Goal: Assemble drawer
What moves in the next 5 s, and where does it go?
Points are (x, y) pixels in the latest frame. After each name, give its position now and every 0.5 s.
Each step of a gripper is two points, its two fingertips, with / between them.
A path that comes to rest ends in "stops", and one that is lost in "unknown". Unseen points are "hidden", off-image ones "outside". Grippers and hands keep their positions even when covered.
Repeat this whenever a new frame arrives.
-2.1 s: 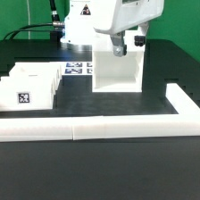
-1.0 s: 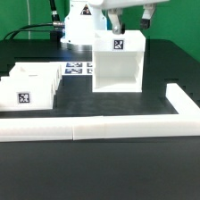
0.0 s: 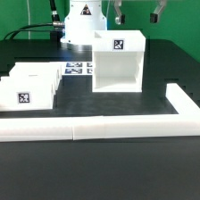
white drawer housing: (118, 61) (118, 61) (118, 61) (118, 61) (116, 61) (116, 67) (117, 74) (122, 85) (125, 86) (125, 85) (127, 84)
gripper: (123, 22)/(150, 21) (125, 31)/(154, 28) (125, 36)/(153, 34) (130, 39)/(147, 37) (138, 38)/(139, 38) (137, 38)/(139, 38) (137, 47)/(139, 46) (146, 57)/(149, 56) (150, 57)/(153, 57) (155, 56)/(158, 56) (164, 60)/(168, 59)

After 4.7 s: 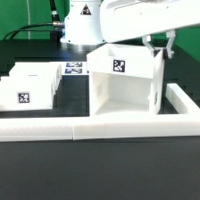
white drawer housing: (126, 84) (127, 84) (129, 83) (129, 83) (137, 81) (143, 77) (145, 76) (152, 79) (159, 83) (162, 87) (161, 87)
gripper: (159, 59)/(163, 59) (164, 60)/(168, 59) (164, 60)/(168, 59) (165, 59)/(168, 58) (170, 58)/(174, 57) (172, 55)/(174, 54) (166, 57)/(168, 57) (172, 60)/(174, 60) (184, 66)/(185, 66) (188, 68)/(189, 68) (183, 69)/(191, 70)

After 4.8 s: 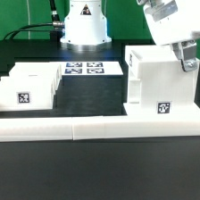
gripper: (186, 69)/(188, 69) (181, 67)/(195, 68) (177, 56)/(197, 52) (170, 44)/(194, 37) (144, 42)/(181, 35) (129, 46)/(167, 37) (81, 43)/(116, 35) (70, 47)/(104, 39) (49, 62)/(81, 56) (49, 62)/(81, 56) (34, 74)/(66, 72)

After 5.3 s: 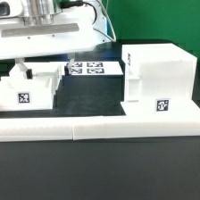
white drawer with knob: (27, 93) (27, 93) (27, 93) (27, 92) (28, 91) (29, 91) (42, 86) (52, 88) (61, 90) (70, 94) (82, 95)
gripper: (31, 78)/(63, 75) (33, 83)/(64, 81) (35, 93)/(65, 91) (36, 93)/(57, 92) (48, 93)/(50, 92) (51, 91)/(53, 91) (70, 84)/(72, 83) (70, 86)/(72, 86) (76, 86)/(78, 86) (79, 90)/(80, 90) (79, 91)/(80, 90)

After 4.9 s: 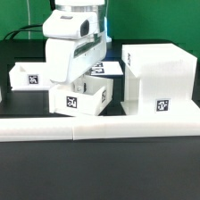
white drawer with knob: (81, 95) (88, 96) (92, 98) (94, 100) (96, 102) (96, 102) (96, 103) (92, 103) (86, 103) (90, 103) (96, 103)
gripper: (80, 91)/(81, 90) (78, 91)/(78, 90) (78, 91)/(78, 90) (81, 94)/(81, 93) (83, 96)/(83, 96) (84, 97)/(84, 97) (84, 98)/(84, 97) (83, 98)/(83, 98) (73, 98)/(73, 98) (76, 98)/(76, 98) (82, 98)/(82, 98)

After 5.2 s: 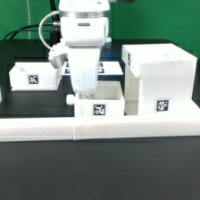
white drawer with knob: (99, 102) (103, 104) (105, 104) (108, 104) (111, 105) (114, 105) (119, 105) (123, 105) stops
gripper: (86, 97)/(86, 96) (87, 98)/(87, 97) (91, 101)/(91, 100) (93, 101)/(93, 100) (93, 100)/(93, 99) (94, 100)/(94, 99) (103, 100)/(103, 99) (107, 100)/(106, 99) (107, 100)/(106, 96) (103, 88)/(101, 76) (86, 77)/(85, 64)

